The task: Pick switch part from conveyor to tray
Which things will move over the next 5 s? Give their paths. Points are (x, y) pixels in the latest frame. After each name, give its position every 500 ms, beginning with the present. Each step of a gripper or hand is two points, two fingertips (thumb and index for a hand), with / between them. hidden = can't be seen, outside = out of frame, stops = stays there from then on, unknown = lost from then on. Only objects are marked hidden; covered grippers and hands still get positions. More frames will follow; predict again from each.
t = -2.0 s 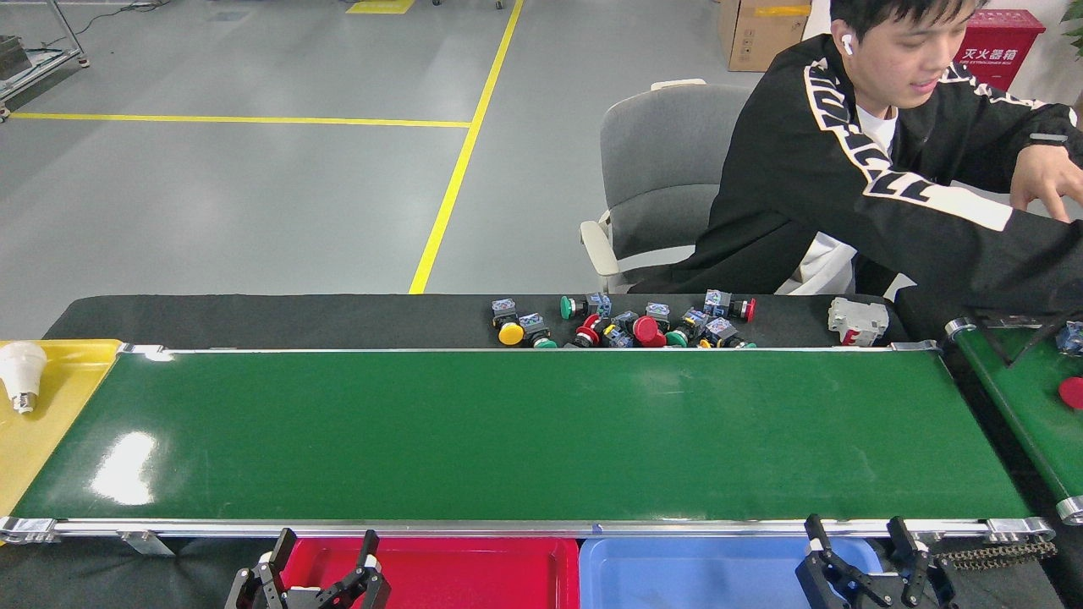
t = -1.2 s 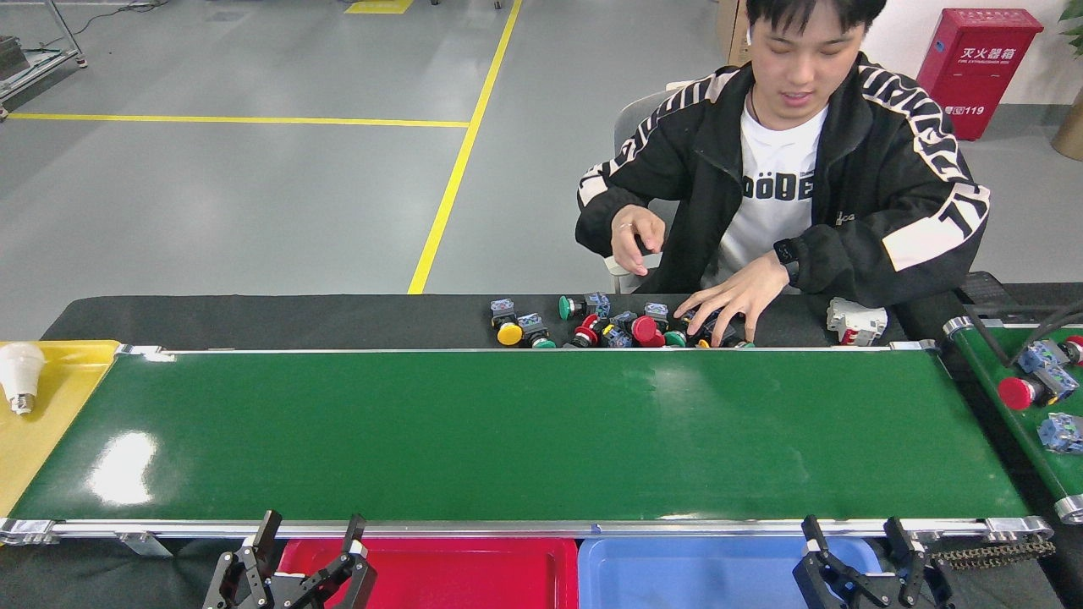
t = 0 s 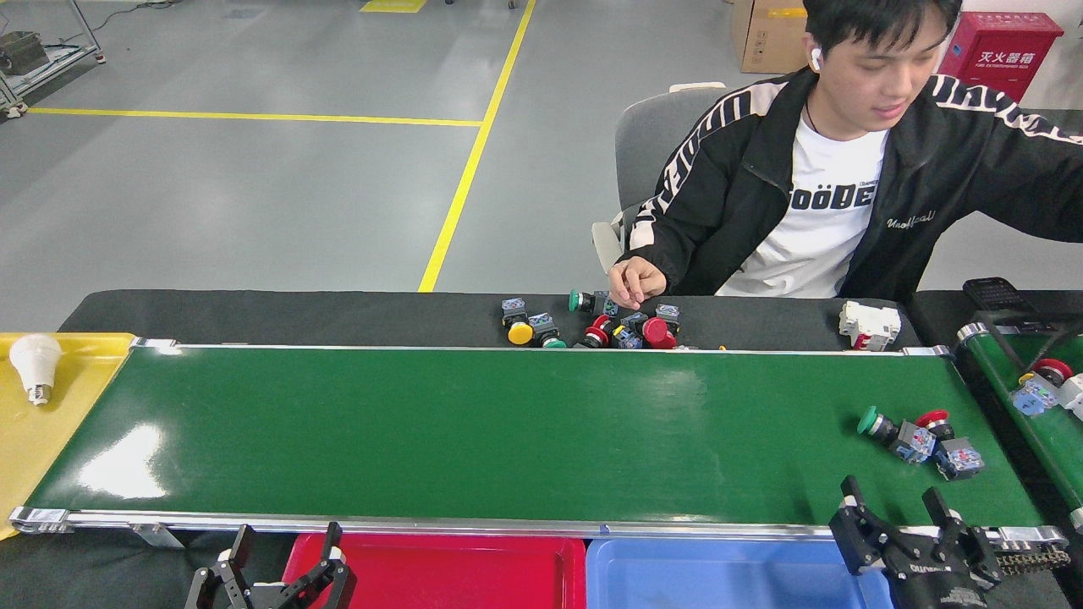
green push-button switch: (897, 435) (861, 432) (828, 424) (788, 415) (559, 504) hidden hidden hidden hidden hidden hidden
red push-button switch: (949, 447) (919, 442) (891, 426) (854, 423) (821, 428) (782, 426) (749, 425) (716, 425) (678, 424) (639, 421) (570, 418)
red push-button switch: (1041, 387) (999, 392) (911, 365) (877, 360) (846, 362) (811, 362) (781, 360) (751, 361) (718, 361) (683, 359) (613, 354)
white circuit breaker: (1080, 396) (1072, 415) (1044, 421) (975, 441) (936, 446) (896, 445) (862, 443) (827, 443) (788, 444) (751, 446) (709, 597)
green push-button switch: hidden hidden hidden (1081, 426) (1077, 434) (1029, 441) (1004, 477) (969, 483) (928, 482) (886, 479) (808, 461)
green push-button switch: hidden hidden (1078, 377) (1065, 377) (1060, 392) (1049, 402) (1010, 403) (974, 423) (931, 428) (893, 426) (814, 409)
red push-button switch: hidden hidden hidden (1080, 360) (1080, 381) (1075, 396) (1057, 415) (1012, 424) (968, 429) (927, 426) (847, 404)
red push-button switch: hidden hidden hidden hidden (697, 340) (719, 337) (880, 256) hidden hidden (1051, 386) (839, 371)
red push-button switch: (660, 326) (663, 326) (672, 328) (677, 330) (709, 331) (726, 324) (922, 264) hidden hidden (1044, 436) (944, 430)
yellow push-button switch: (723, 347) (726, 347) (720, 342) (718, 340) (737, 338) (752, 329) (932, 268) hidden hidden (1072, 392) (1008, 384)
green push-button switch: (592, 303) (595, 304) (620, 314) (634, 305) (638, 303) (638, 304) (636, 304) (640, 304) (639, 309) (633, 321) (643, 315)
red push-button switch with yellow ring: (630, 330) (633, 330) (641, 333) (646, 330) stops
red push-button switch: (599, 332) (602, 332) (609, 339) (611, 340) (612, 342) (613, 342) (613, 342) (617, 343) (618, 342) (616, 340) (642, 335)
white circuit breaker: (868, 325) (873, 326) (879, 328) (880, 330) (885, 331) (885, 332) (883, 330) (890, 332) (893, 333) (890, 333) (845, 317)
black smartphone: (995, 294) (998, 296) (1004, 299) (1005, 299) (1013, 303) (1014, 303) (1014, 303) (1022, 307) (1024, 309) (1020, 306) (966, 284)
hand on the left: (657, 286)/(641, 299) (653, 275)/(641, 282) (658, 303)/(641, 316) (657, 294)/(646, 312) (660, 296)/(648, 313) (660, 298)/(648, 314) (660, 298)/(647, 315) (664, 299)/(650, 316) (669, 305)/(646, 324) (675, 320)/(631, 345) (674, 329)/(659, 340)
hand on the right: outside (993, 247)/(1014, 267) (701, 309)/(715, 339) (661, 321)/(666, 345) (678, 317)/(686, 340) (695, 318)/(718, 339) (867, 248)/(889, 271) outside (981, 309)/(1010, 320) (821, 326)/(836, 338) (813, 233)/(836, 245)
robot's left gripper: (256, 527)/(336, 527) (269, 534)/(347, 534) (280, 536)/(358, 537) (281, 536)/(359, 538) (281, 537)/(359, 538) (282, 528)/(360, 529) (310, 522)/(386, 526) (311, 492)/(387, 497) (310, 504)/(386, 509) (348, 478)/(422, 492) (452, 443)/(519, 474)
robot's right gripper: (930, 496)/(853, 485) (902, 443)/(829, 426) (832, 415)/(809, 410) (795, 403)/(783, 402) (577, 478)/(526, 503) (612, 468)/(545, 487) (930, 510)/(847, 504) (933, 509)/(853, 500) (793, 433)/(781, 433) (745, 472)/(737, 474) (754, 560)/(706, 607)

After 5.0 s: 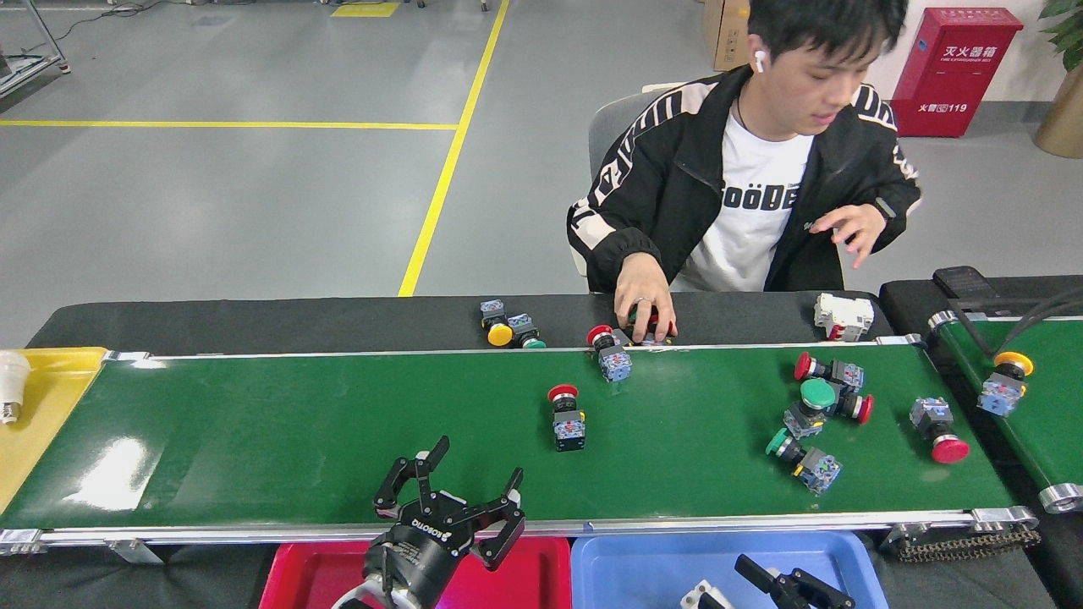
red push-button switch: (567, 418) (527, 413) (487, 415) (476, 425) (364, 536) (321, 571) (318, 573) (315, 574) (315, 575) (314, 575) (322, 572)
red push-button switch: (609, 354) (569, 354) (530, 354) (506, 354) (482, 355) (449, 355) (416, 356) (375, 359) (340, 355) (315, 356) (336, 346)
green push-button switch: (804, 460) (760, 457) (714, 455) (684, 455) (652, 439) (546, 556) hidden hidden hidden hidden hidden
green push-button switch: (811, 408) (765, 406) (721, 404) (693, 407) (670, 406) (635, 409) (598, 409) (549, 409) (511, 408) (480, 408) (452, 406)
red push-button switch: (843, 403) (797, 399) (755, 398) (730, 400) (704, 404) (669, 406) (633, 406) (586, 404) (550, 404) (519, 402) (494, 401)
red push-button switch: (829, 370) (787, 369) (747, 367) (723, 371) (699, 374) (664, 375) (629, 376) (584, 374) (550, 374) (521, 374) (496, 372)
red push-button switch: (939, 430) (894, 426) (850, 423) (825, 429) (796, 434) (759, 436) (721, 436) (672, 435) (635, 433) (606, 425) (592, 411)
yellow push-button switch: (1005, 384) (913, 389) (877, 391) (853, 397) (828, 402) (789, 406) (753, 406) (704, 403) (665, 401) (635, 401) (617, 396)
green push-button switch: (643, 315) (671, 297) (871, 231) (1013, 340) (1037, 364) (1021, 370) (933, 365) (865, 360) (831, 359) (802, 359) (781, 363)
red push-button switch with yellow ring: (653, 326) (687, 323) (931, 226) (1056, 343) (1066, 398) (1046, 410) (978, 419) (916, 416) (876, 416) (846, 417) (821, 422)
red push-button switch: (643, 335) (731, 322) (963, 194) (1062, 375) (1079, 391) (1080, 397) (1060, 403) (1015, 401) (952, 445) (908, 454) (882, 461)
yellow push-button switch: (496, 323) (489, 323) (483, 323) (490, 322) (501, 321) (503, 321) (699, 289) (1020, 264) (1060, 384) (1041, 391) (1002, 409)
green push-button switch: (526, 333) (519, 333) (512, 330) (521, 333) (532, 332) (533, 332) (725, 281) (1039, 245) hidden (1069, 379) (1057, 395)
white circuit breaker: (843, 316) (834, 313) (825, 310) (836, 314) (849, 319) (851, 320) (851, 320) (841, 315) hidden hidden (1080, 354)
hand on the left: (674, 330)/(660, 340) (720, 318)/(703, 324) (927, 206)/(954, 198) outside (870, 242)/(885, 257) (597, 311)/(540, 304) (733, 281)/(705, 297) (1026, 255)/(1040, 271) (1041, 285)/(1071, 293) (912, 239)/(937, 248) (973, 267)/(994, 296)
hand on the right: (812, 228)/(836, 240) (920, 260)/(957, 249) (909, 257)/(980, 271) outside (961, 267)/(1027, 301) (949, 293)/(1015, 301) (956, 300)/(1020, 301) (870, 291)/(885, 298) outside outside (978, 267)/(1031, 303)
robot's left gripper: (454, 442)/(520, 472) (470, 415)/(533, 439) (492, 401)/(521, 412) (492, 413)/(498, 415) (328, 526)/(395, 560) (281, 538)/(355, 553) (319, 413)/(390, 422) (352, 377)/(415, 381) (339, 351)/(388, 353) (318, 362)/(334, 362) (339, 360)/(344, 360)
robot's right gripper: (753, 560)/(705, 607) (856, 479)/(791, 483) (891, 508)/(824, 507) (734, 453)/(679, 462) (666, 452)/(656, 454) (599, 548)/(547, 603) (679, 465)/(620, 491) (877, 515)/(808, 513) (691, 441)/(627, 450) (658, 414)/(596, 420) (610, 398)/(589, 401)

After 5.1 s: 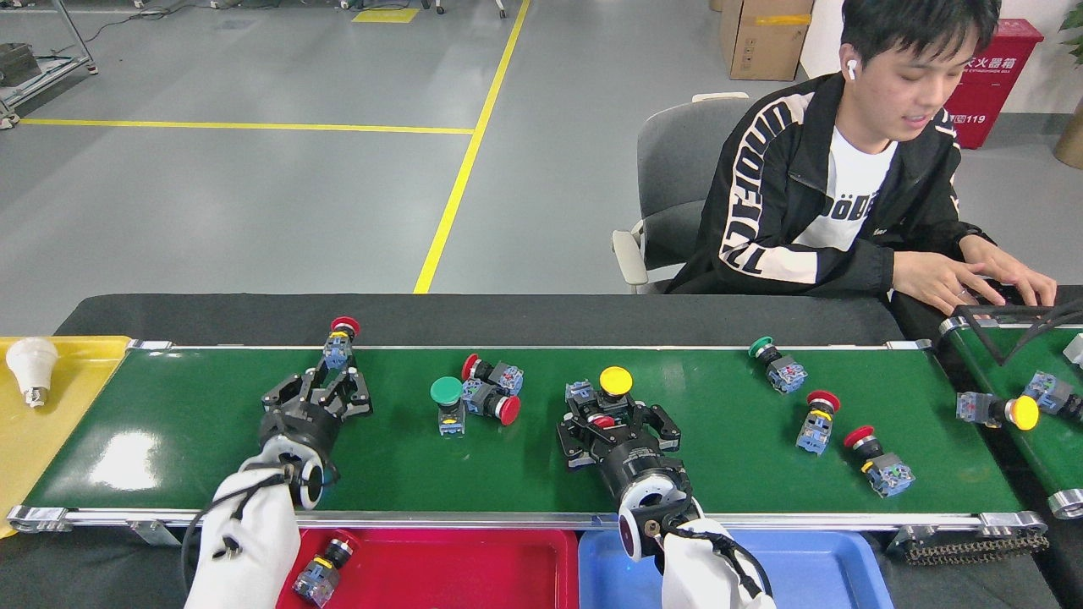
red push-button switch: (338, 345) (400, 483) (403, 561) (393, 598) stops
green push-button switch: (448, 406) (436, 410) (408, 417) (367, 419) (326, 421) (300, 414) (288, 427) (326, 509) (394, 568) (401, 557) (408, 560)
red push-button switch: (491, 401) (455, 401) (419, 402) (380, 404) (340, 406) (304, 400) (265, 391) (232, 390) (200, 388) (167, 389) (134, 387)
red push-button switch: (492, 372) (459, 374) (425, 374) (387, 375) (349, 377) (317, 371) (282, 362) (251, 362) (221, 360) (189, 360) (156, 361)
red push-button switch: (591, 409) (528, 529) (494, 602) hidden hidden hidden hidden hidden hidden hidden hidden
yellow push-button switch: (614, 396) (557, 504) (526, 566) (534, 552) stops
green push-button switch: (778, 364) (748, 367) (716, 367) (677, 367) (639, 367) (606, 367) (571, 367) (540, 367) (507, 367) (474, 367) (438, 365)
red push-button switch with yellow ring: (817, 423) (784, 426) (749, 426) (708, 426) (668, 426) (631, 425) (593, 425) (560, 425) (523, 426) (486, 426) (446, 424)
red push-button switch: (878, 462) (843, 466) (807, 467) (763, 465) (721, 465) (689, 462) (627, 490) (503, 590) (506, 575) stops
yellow push-button switch: (997, 411) (945, 450) (904, 460) (862, 457) (820, 455) (782, 455) (741, 455) (707, 457) (668, 458) (631, 458) (589, 456)
green push-button switch: (1056, 398) (1006, 407) (948, 401) (914, 406) (874, 403) (841, 403) (802, 403) (768, 405) (733, 406) (695, 406) (654, 404)
white circuit breaker: (1080, 354) (1070, 363) (1060, 378) (1047, 389) (1030, 392) (972, 401) (887, 410) (855, 411) (819, 413) (783, 413) (742, 412)
black smartphone: (981, 289) (973, 260) (914, 269) hidden hidden hidden hidden hidden hidden hidden hidden
hand on the left: (981, 271)/(1002, 303) (955, 236)/(971, 267) (866, 261)/(885, 285) (820, 284)/(831, 294) (812, 288)/(822, 294) outside (806, 292)/(817, 296) (811, 291)/(825, 296) (821, 289)/(836, 296) stops
hand on the right: (978, 267)/(1031, 303) (948, 235)/(979, 253) (882, 254)/(901, 268) (851, 284)/(859, 294) (846, 286)/(853, 294) (850, 287)/(856, 295) stops
robot's left gripper: (345, 370)/(351, 371) (394, 518)/(402, 522) (348, 554)/(412, 599) (204, 556)/(283, 555) (279, 448)/(351, 453) (276, 402)/(318, 404) (298, 413)/(302, 414) (359, 533)/(399, 557) (308, 534)/(378, 563) (220, 543)/(297, 546) (363, 452)/(430, 473)
robot's right gripper: (607, 397)/(587, 400) (560, 498)/(523, 530) (548, 517)/(496, 567) (843, 480)/(773, 477) (815, 481)/(744, 481) (684, 458)/(668, 459) (642, 466)/(637, 467) (544, 545)/(482, 597) (776, 473)/(706, 479) (806, 478)/(737, 481) (682, 409)/(635, 413)

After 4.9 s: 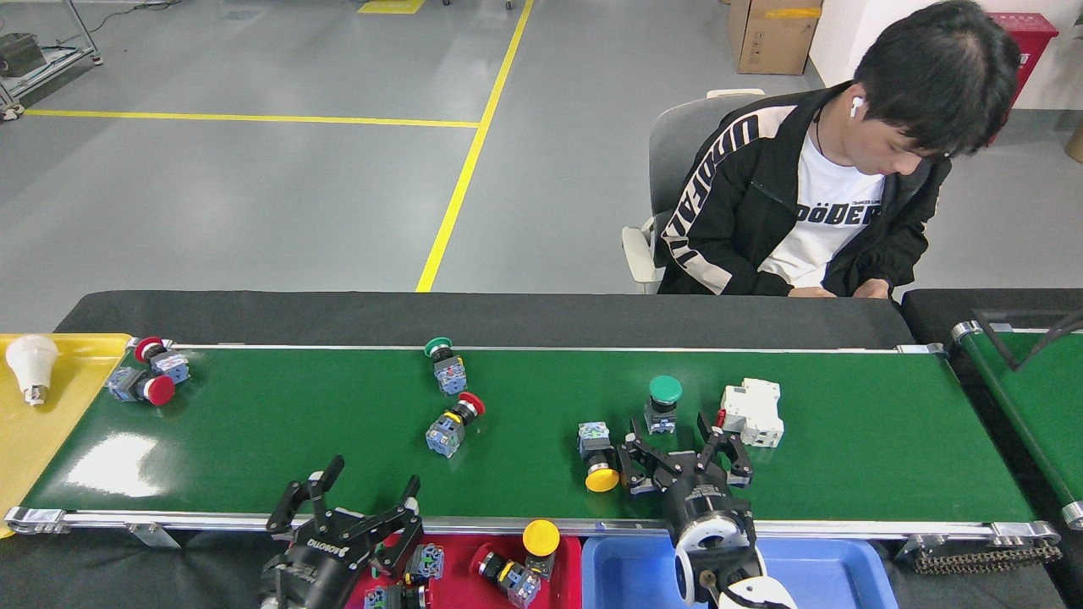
red push-button switch: (140, 387) (107, 388) (48, 406) (31, 417) stops
red push-button switch: (162, 360) (127, 362) (89, 373) (73, 382) (74, 383) (69, 386) stops
green push-button switch: (445, 365) (410, 365) (373, 365) (344, 365) (311, 365) (273, 366) (239, 368) (207, 369) (174, 369) (140, 368) (108, 370)
red push-button switch with yellow ring: (454, 425) (417, 423) (379, 436) (369, 494) (376, 562) (364, 584) stops
yellow push-button switch: (597, 457) (556, 455) (512, 455) (478, 455) (439, 455) (398, 457) (358, 458) (321, 457) (277, 436) (281, 467) (337, 570)
green push-button switch: (662, 404) (623, 405) (565, 495) (511, 550) stops
white circuit breaker: (750, 413) (711, 409) (669, 409) (637, 409) (600, 410) (562, 411) (524, 411) (488, 411) (453, 410) (416, 411) (383, 411)
hand on the left: (821, 289)/(834, 296) (816, 289)/(829, 296) (818, 288)/(833, 295) (820, 289)/(835, 296) (809, 289)/(824, 296) (775, 286)/(791, 295) (744, 282)/(761, 292) (735, 285)/(750, 294) (723, 289)/(736, 296) (711, 288)/(725, 295) (702, 288)/(717, 296)
hand on the right: (858, 289)/(865, 298) (853, 288)/(859, 296) (851, 287)/(858, 296) (857, 290)/(864, 298) (848, 291)/(852, 297) (816, 291)/(808, 296) (795, 289)/(788, 295) (797, 291)/(792, 296) outside outside outside
robot's left gripper: (342, 464)/(411, 485) (387, 415)/(446, 432) (391, 416)/(395, 416) (380, 489)/(385, 491) (335, 542)/(403, 576) (189, 553)/(269, 555) (245, 506)/(323, 514) (293, 455)/(364, 461) (284, 416)/(289, 416) (292, 458)/(299, 460) (316, 541)/(381, 576)
robot's right gripper: (700, 420)/(640, 425) (621, 405)/(619, 406) (550, 507)/(486, 550) (539, 514)/(474, 558) (728, 392)/(657, 399) (922, 502)/(847, 501) stops

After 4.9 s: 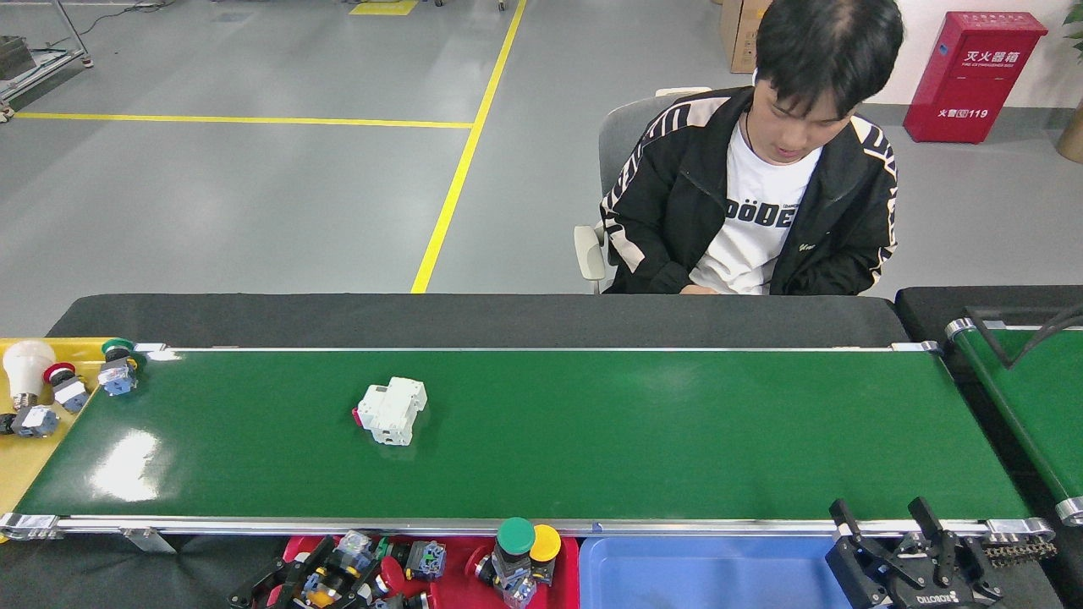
red push-button switch: (25, 421) (25, 421) (19, 425) (17, 426) (18, 426) (19, 425) (20, 425) (11, 432) (5, 438) (14, 429) (30, 417)
red push-button switch: (66, 387) (64, 386) (57, 389) (53, 391) (55, 391) (57, 390) (56, 390) (45, 397) (37, 402) (49, 395) (70, 383)
green push-button switch: (117, 367) (75, 382) (78, 381) (79, 381) (81, 381) (83, 380) (83, 380) (72, 385) (64, 389) (76, 383) (95, 373)
white circuit breaker: (389, 411) (356, 411) (315, 412) (277, 414) (249, 406) (277, 421) (413, 458) (659, 528) (728, 571) (777, 588) (789, 592)
hand on the right: outside outside outside outside outside outside (851, 323)/(888, 338) (835, 331)/(864, 340) (826, 323)/(856, 333) (829, 310)/(859, 325) outside
robot's left gripper: (317, 546)/(382, 581) (181, 554)/(260, 554) (186, 524)/(265, 521) (225, 443)/(298, 440) (227, 420)/(253, 420) (241, 415)/(246, 415) (399, 474)/(405, 478) (648, 538)/(658, 555) (635, 516)/(684, 600) (365, 463)/(430, 500) (220, 516)/(300, 522)
robot's right gripper: (915, 505)/(842, 506) (927, 509)/(853, 509) (944, 520)/(868, 517) (944, 521)/(868, 518) (944, 521)/(868, 518) (943, 521)/(867, 519) (943, 521)/(867, 518) (943, 521)/(868, 518) (943, 521)/(868, 517) (910, 488)/(839, 483) (856, 502)/(783, 502)

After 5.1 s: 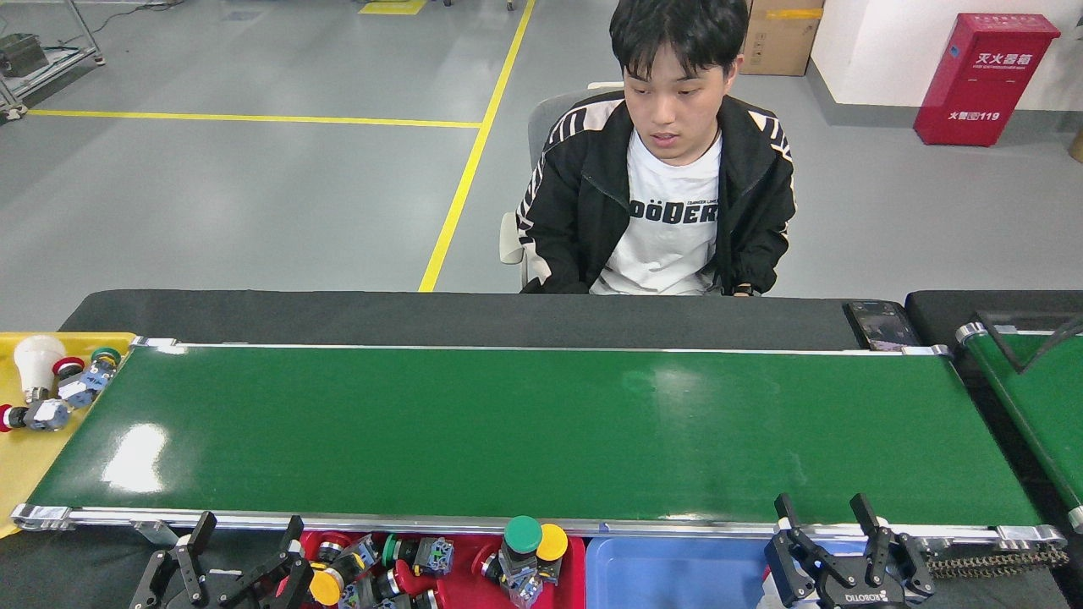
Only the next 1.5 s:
red push-button switch: (322, 568) (340, 558) stops
red push-button switch: (408, 604) (423, 600) (427, 599) (432, 598)
green push-button switch: (418, 553) (432, 548) (436, 547) (441, 545)
red push-button switch: (34, 414) (57, 401) (48, 415) (45, 418)
red push-button switch: (75, 381) (99, 369) (84, 390) (67, 405)
yellow push-button switch: (548, 553) (560, 553) (566, 555) (570, 555)
green push-button switch: (100, 370) (123, 359) (102, 379) (80, 398)
red push-button switch with yellow ring: (381, 585) (394, 579) stops
green push-button switch: (520, 550) (531, 548) (537, 550) (542, 550)
white circuit breaker: (790, 592) (802, 597) (809, 600) (814, 602)
black smartphone: (883, 326) (906, 333) (915, 338) (923, 342)
hand on the left: outside (414, 241)/(403, 272) (155, 378)/(92, 396) (87, 419)/(20, 420)
robot's left gripper: (220, 520)/(300, 524) (304, 519)/(381, 527) (315, 511)/(391, 520) (314, 513)/(390, 522)
robot's right gripper: (857, 501)/(784, 501) (867, 500)/(792, 503) (938, 562)/(849, 552) (961, 564)/(869, 552)

